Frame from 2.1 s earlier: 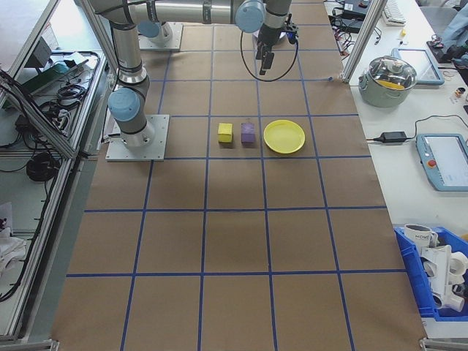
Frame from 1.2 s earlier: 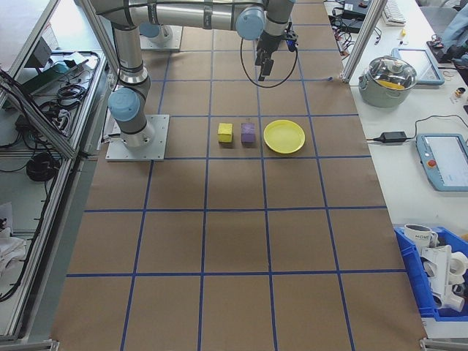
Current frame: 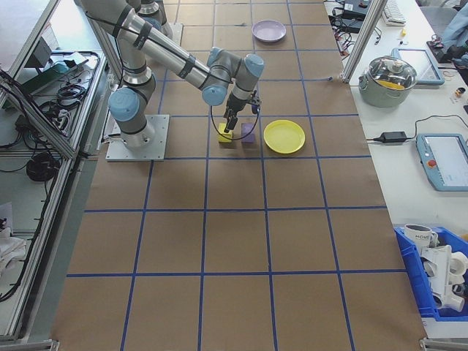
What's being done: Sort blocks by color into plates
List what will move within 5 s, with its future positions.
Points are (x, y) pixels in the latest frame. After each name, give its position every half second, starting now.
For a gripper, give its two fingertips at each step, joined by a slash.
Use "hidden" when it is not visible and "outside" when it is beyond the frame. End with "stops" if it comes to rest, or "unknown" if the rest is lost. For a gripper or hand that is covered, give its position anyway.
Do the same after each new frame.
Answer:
yellow block: (225, 132) (225, 132) (224, 129) (230, 126) (255, 124) (278, 123) (279, 129) (281, 135) stops
robot's right gripper: (226, 119)/(226, 132) (221, 127)/(221, 137) (221, 129)/(221, 135) (222, 120)/(222, 126) (249, 109)/(250, 116) (274, 120)/(275, 127) (278, 119)/(279, 134) (277, 116)/(278, 130) (257, 116)/(258, 131) (245, 130)/(246, 134) (247, 127)/(247, 130)

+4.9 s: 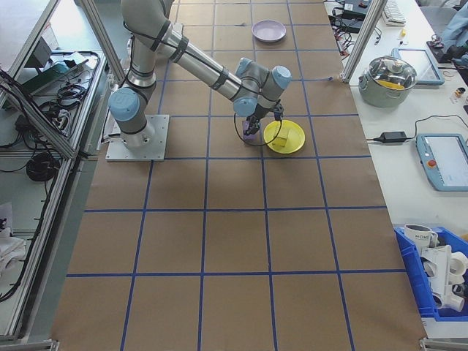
purple block: (249, 130) (246, 106) (244, 82) (242, 59) (244, 61) stops
robot's left gripper: outside outside outside outside/(261, 0) outside/(258, 4) outside/(258, 8) (256, 13)/(255, 23) (253, 33)/(249, 43) (247, 45)/(243, 55) (246, 52)/(242, 61) (245, 55)/(242, 64)
robot's right gripper: (247, 129)/(247, 132) (248, 101)/(248, 104) (243, 65)/(243, 70) (240, 54)/(241, 64) (241, 53)/(243, 65) (253, 56)/(254, 69) (257, 52)/(256, 66) (256, 44)/(253, 59) stops

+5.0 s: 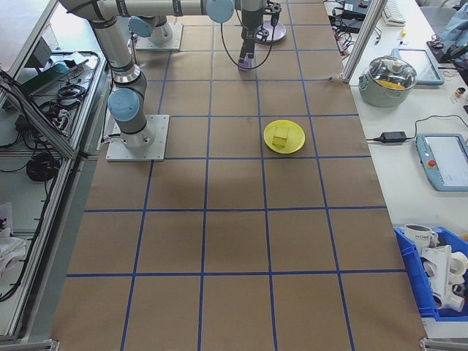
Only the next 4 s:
purple block: (245, 62) (245, 62) hidden hidden hidden (271, 28) hidden hidden hidden
robot's left gripper: (246, 56)/(242, 65) (244, 64)/(244, 64) (245, 56)/(245, 56) (263, 25)/(263, 25) (272, 17)/(272, 17) (274, 17)/(273, 25) (272, 10)/(271, 19) outside/(264, 1) outside
robot's right gripper: (254, 43)/(251, 58) (254, 43)/(251, 58) (253, 43)/(251, 58) (252, 43)/(250, 58) (252, 43)/(249, 58) (251, 44)/(249, 59) (248, 48)/(246, 62) (260, 60)/(257, 75) (271, 72)/(268, 86)

